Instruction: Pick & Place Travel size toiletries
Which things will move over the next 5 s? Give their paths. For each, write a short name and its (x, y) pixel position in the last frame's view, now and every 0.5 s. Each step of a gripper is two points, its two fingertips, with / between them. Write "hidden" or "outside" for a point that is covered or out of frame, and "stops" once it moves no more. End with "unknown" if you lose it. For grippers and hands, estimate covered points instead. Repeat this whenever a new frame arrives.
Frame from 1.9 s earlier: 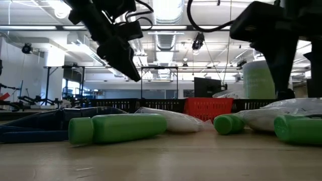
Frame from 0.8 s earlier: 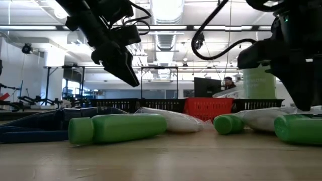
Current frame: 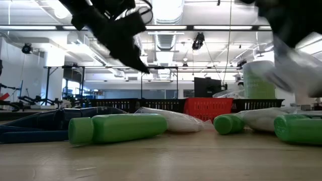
white plastic vanity pack: (298, 72) (235, 4) hidden hidden hidden hidden hidden hidden hidden hidden hidden
robot's left gripper: (150, 69)/(147, 66) (167, 9)/outside outside outside outside outside outside outside outside outside outside
robot's right gripper: (274, 59)/(274, 59) outside outside outside outside outside outside outside outside outside outside

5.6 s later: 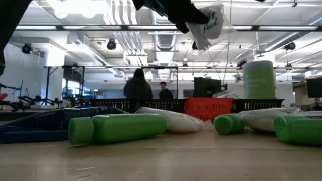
white plastic vanity pack: (210, 25) (212, 27) (214, 28) (215, 28) (216, 29) (220, 34) (231, 49) (236, 70) (237, 90) (235, 95) (236, 96)
robot's left gripper: (205, 22)/(204, 21) (204, 27)/(204, 26) (208, 23)/(207, 22) (211, 21)/(210, 20) (211, 24)/(210, 23) (206, 19)/(205, 17) (178, 39)/(172, 37) (157, 39)/(152, 35) (152, 44)/(150, 41) (151, 46)/(151, 43) (151, 47)/(151, 45)
robot's right gripper: outside outside/(221, 11) (221, 6)/(219, 21) (220, 6)/(219, 17) (221, 13)/(221, 13) (224, 15)/(224, 16) (239, 30)/(239, 30) (245, 64)/(245, 64) (244, 84)/(244, 84) (236, 86)/(236, 86) (245, 90)/(244, 91)

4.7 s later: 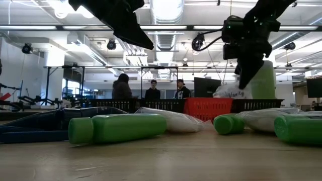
white plastic vanity pack: (269, 120) (269, 120) (269, 120) (269, 120) (269, 120) (269, 120) (269, 120) (268, 120) (267, 121) (277, 105) (278, 71)
robot's left gripper: (151, 46)/(151, 44) (151, 47)/(151, 45) (150, 49)/(150, 47) (149, 52)/(148, 51) (149, 52)/(148, 50) stops
robot's right gripper: (241, 89)/(241, 89) (246, 90)/(244, 92) (247, 79)/(245, 81) (254, 65)/(255, 72) (277, 58)/(291, 67) (293, 62)/outside (310, 93)/outside (305, 119)/outside (279, 119)/(308, 136) (293, 112)/(294, 113) (304, 57)/(304, 57)

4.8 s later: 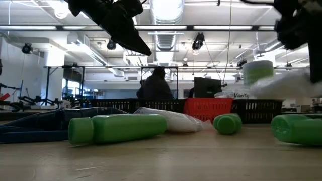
white plastic vanity pack: (286, 85) (267, 49) (253, 66) (242, 83) (245, 93) (241, 93) (241, 94) (245, 93) (251, 94) (248, 94) (245, 94)
robot's left gripper: (149, 52)/(148, 49) (151, 49)/(151, 45) (150, 51)/(153, 40) stops
robot's right gripper: (317, 83)/(317, 83) (281, 48)/(281, 48) (252, 66)/(252, 66) (245, 78)/(245, 78) (248, 90)/(248, 90) (244, 91)/(243, 90) (244, 88)/(239, 85) (257, 83)/(250, 81) (268, 83)/(267, 84) (259, 93)/(258, 93) (243, 84)/(240, 83)

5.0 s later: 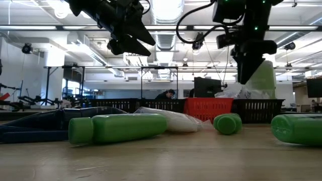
robot's left gripper: (148, 52)/(153, 42) (148, 53)/(152, 43) (148, 53)/(152, 43) (148, 53)/(152, 43) (148, 53)/(152, 43) (148, 54)/(152, 44) (148, 54)/(152, 44) (148, 53)/(152, 44) (128, 69)/(127, 62) (117, 69)/(114, 60) (111, 68)/(113, 55)
robot's right gripper: (243, 84)/(240, 83) (264, 78)/(258, 80) (260, 96)/(259, 96) (259, 105)/(259, 105) (245, 96)/(245, 96) (252, 74)/(246, 78) (261, 56)/(251, 64) (277, 54)/(272, 64) (302, 58)/(299, 71) (301, 64)/(303, 76) (315, 59)/(306, 72)

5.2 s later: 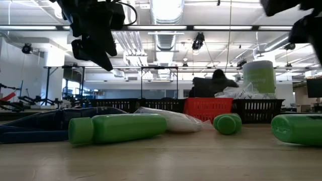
dark blue tube: (36, 122) (36, 122) (36, 122) (36, 122) (36, 122) (41, 112) (75, 71) (126, 67) (126, 87) (125, 96) hidden
robot's left gripper: (110, 67)/(114, 54) (111, 66)/(115, 51) (74, 70)/(60, 57) (63, 120)/(43, 119) (66, 125)/(50, 127) (66, 121)/(55, 122) (108, 68)/(107, 66) (136, 63)/(143, 60) (126, 88)/(134, 86) (122, 99)/(131, 96) (131, 84)/(142, 78)

